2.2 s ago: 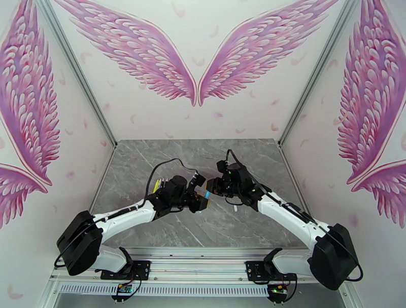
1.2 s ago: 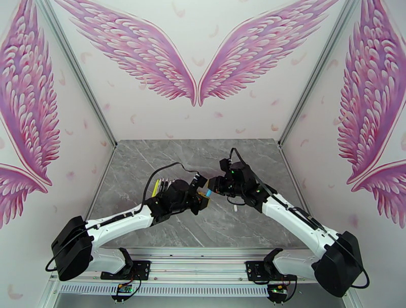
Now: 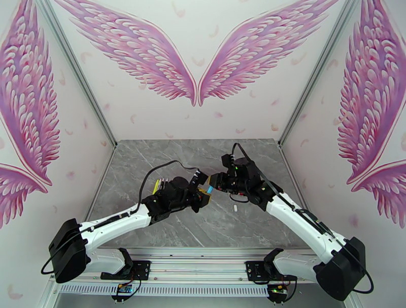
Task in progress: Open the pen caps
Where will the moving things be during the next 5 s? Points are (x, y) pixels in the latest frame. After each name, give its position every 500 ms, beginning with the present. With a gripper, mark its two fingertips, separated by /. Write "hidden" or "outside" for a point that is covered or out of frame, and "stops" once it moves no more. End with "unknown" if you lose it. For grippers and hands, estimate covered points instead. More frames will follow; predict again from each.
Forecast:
blue highlighter pen: (207, 196) (205, 194) (203, 198) (202, 203) (200, 207) (197, 202) (193, 197) (191, 194) (192, 195) stops
left gripper: (209, 199)/(206, 194) (207, 197)/(204, 192) (206, 202)/(202, 197) (204, 207)/(201, 202) (202, 212)/(199, 207) (199, 206)/(195, 202) (195, 201)/(192, 197) (194, 197)/(190, 194) (194, 198)/(190, 195) stops
right gripper: (209, 181)/(212, 179) (207, 179)/(210, 177) (209, 174)/(213, 172) (212, 169)/(215, 167) (215, 164)/(218, 162) (221, 176)/(224, 175) (227, 190)/(230, 189) (232, 199)/(235, 198) (234, 202)/(237, 200) (235, 205)/(239, 203) (236, 206)/(240, 205)

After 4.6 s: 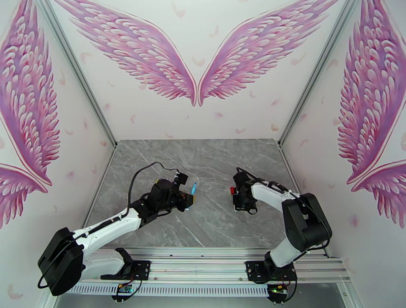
blue highlighter pen: (192, 196) (193, 198) (193, 198) (193, 199) (191, 197) hidden hidden (179, 189) stops
left gripper: (194, 200)/(190, 196) (195, 201)/(191, 198) (195, 202)/(191, 198) (194, 202)/(190, 199) (192, 200)/(187, 198) (188, 197)/(183, 195) (185, 194)/(181, 193) (182, 192)/(178, 191) (181, 191)/(177, 190) (182, 191)/(176, 190) (183, 189)/(176, 187)
right gripper: (235, 205)/(239, 204) (236, 206)/(240, 205) (235, 206)/(241, 205) (235, 199)/(241, 197) (228, 194)/(233, 191) (222, 198)/(227, 194) stops

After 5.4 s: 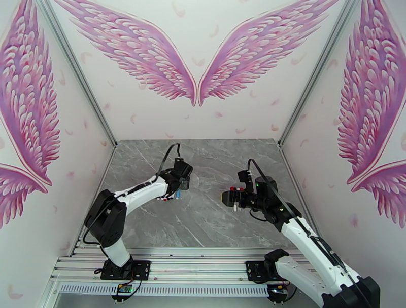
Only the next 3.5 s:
left gripper: (185, 184)/(175, 182) (171, 175)/(152, 172) (145, 181)/(122, 180) (137, 186)/(113, 189) (144, 186)/(119, 188) (149, 184)/(125, 183) (147, 179)/(122, 179) (147, 179)/(122, 179)
right gripper: (221, 198)/(226, 193) (225, 187)/(246, 183) (229, 184)/(252, 181) (235, 184)/(259, 182) (242, 181)/(268, 182) (244, 180)/(270, 180) (243, 178)/(268, 179) (240, 179)/(265, 179)

